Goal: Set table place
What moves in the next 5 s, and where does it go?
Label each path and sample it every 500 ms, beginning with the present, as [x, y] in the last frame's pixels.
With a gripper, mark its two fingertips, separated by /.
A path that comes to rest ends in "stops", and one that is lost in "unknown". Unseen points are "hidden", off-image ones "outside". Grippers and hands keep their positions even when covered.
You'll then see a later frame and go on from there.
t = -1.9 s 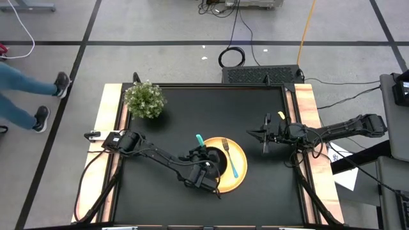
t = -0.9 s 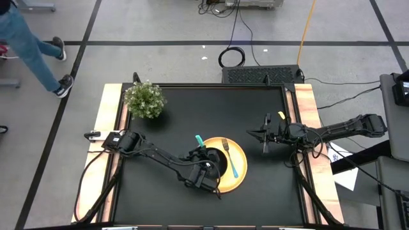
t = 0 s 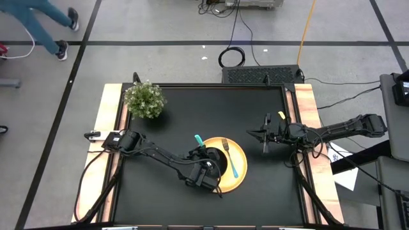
left gripper: [203, 151]/[205, 149] [201, 153]/[208, 148] [200, 153]/[210, 148] [199, 153]/[210, 147] [201, 153]/[208, 143] [198, 150]/[202, 140] [190, 147]/[192, 140] [182, 143]/[183, 140] [172, 138]/[172, 137] [167, 138]/[167, 136] [161, 139]/[161, 137]

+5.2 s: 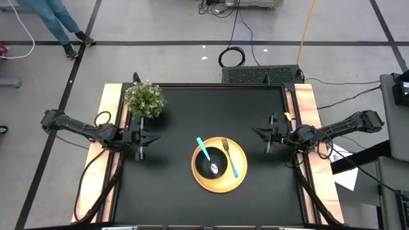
right gripper: [251, 128]/[251, 130] [250, 126]/[250, 128] [248, 129]/[248, 131] [246, 142]/[246, 144] [241, 150]/[242, 152] [244, 144]/[245, 146] [246, 141]/[247, 143] [246, 141]/[247, 143] [246, 138]/[247, 140] [249, 131]/[249, 133] [257, 127]/[257, 129]

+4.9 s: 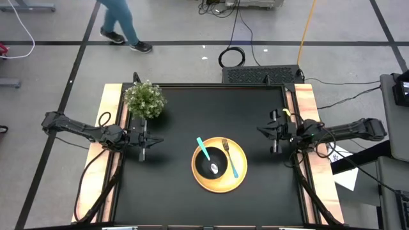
left gripper: [164, 141]/[164, 139] [165, 141]/[165, 139] [164, 140]/[164, 138] [164, 140]/[164, 138] [164, 140]/[164, 138] [164, 141]/[164, 139] [163, 132]/[163, 130] [162, 124]/[162, 122] [163, 119]/[163, 117] stops
right gripper: [256, 127]/[256, 129] [259, 127]/[259, 129] [260, 133]/[260, 135] [260, 134]/[260, 135] [260, 134]/[260, 136] [259, 135]/[259, 137] [260, 131]/[259, 133] [260, 127]/[259, 128] stops

